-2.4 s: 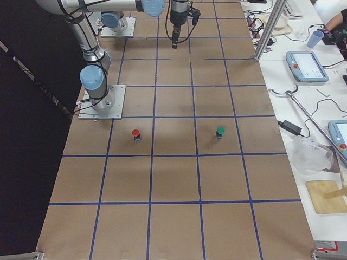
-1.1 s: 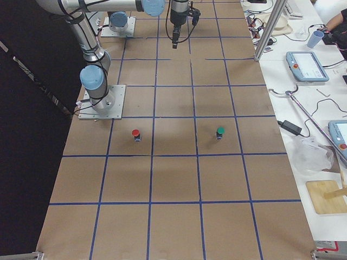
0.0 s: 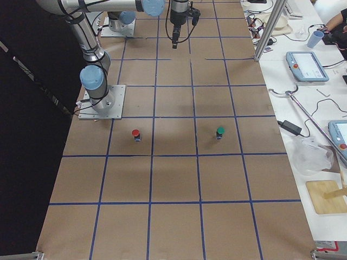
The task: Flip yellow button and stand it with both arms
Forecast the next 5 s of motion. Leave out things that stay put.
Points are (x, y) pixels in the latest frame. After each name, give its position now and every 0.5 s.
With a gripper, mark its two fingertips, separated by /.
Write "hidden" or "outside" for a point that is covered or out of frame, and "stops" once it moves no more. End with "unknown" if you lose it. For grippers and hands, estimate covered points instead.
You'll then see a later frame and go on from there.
robot's left gripper: outside outside outside/(169, 2) (178, 1)/(170, 3) (178, 1)/(171, 3) (177, 1)/(173, 3) outside outside outside outside outside
robot's right gripper: (177, 38)/(174, 48) (177, 38)/(174, 48) (177, 38)/(174, 48) (177, 38)/(174, 48) (177, 37)/(175, 48) (177, 37)/(174, 47) (177, 38)/(175, 48) (182, 38)/(177, 49) (188, 30)/(177, 41) (191, 16)/(175, 23) (191, 7)/(174, 11)

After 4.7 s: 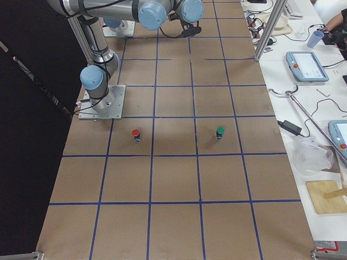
robot's right gripper: (191, 11)/(175, 16) (190, 4)/(173, 8) outside/(172, 0) outside outside outside outside outside outside (192, 8)/(184, 9) (179, 35)/(172, 39)

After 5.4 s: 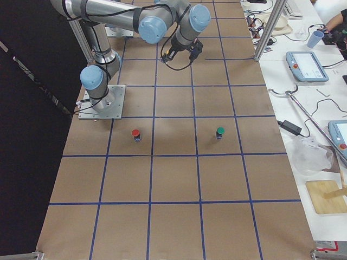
yellow push button: (164, 58) (173, 78) (177, 96) (179, 111) (180, 124) (179, 127) (177, 129) stops
robot's right gripper: (171, 53)/(167, 59) (175, 71)/(176, 77) (175, 97)/(180, 103) (173, 112)/(180, 115) (177, 121)/(184, 124) (175, 126)/(182, 128) (174, 127)/(181, 130) (172, 127)/(182, 130) (170, 124)/(185, 130) (169, 101)/(182, 112) (171, 65)/(176, 78)

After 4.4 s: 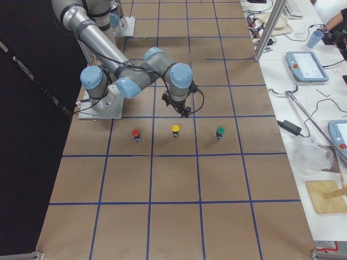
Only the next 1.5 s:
robot's right gripper: (169, 105)/(182, 116) (171, 70)/(177, 83) (170, 38)/(169, 50) (167, 34)/(166, 45)

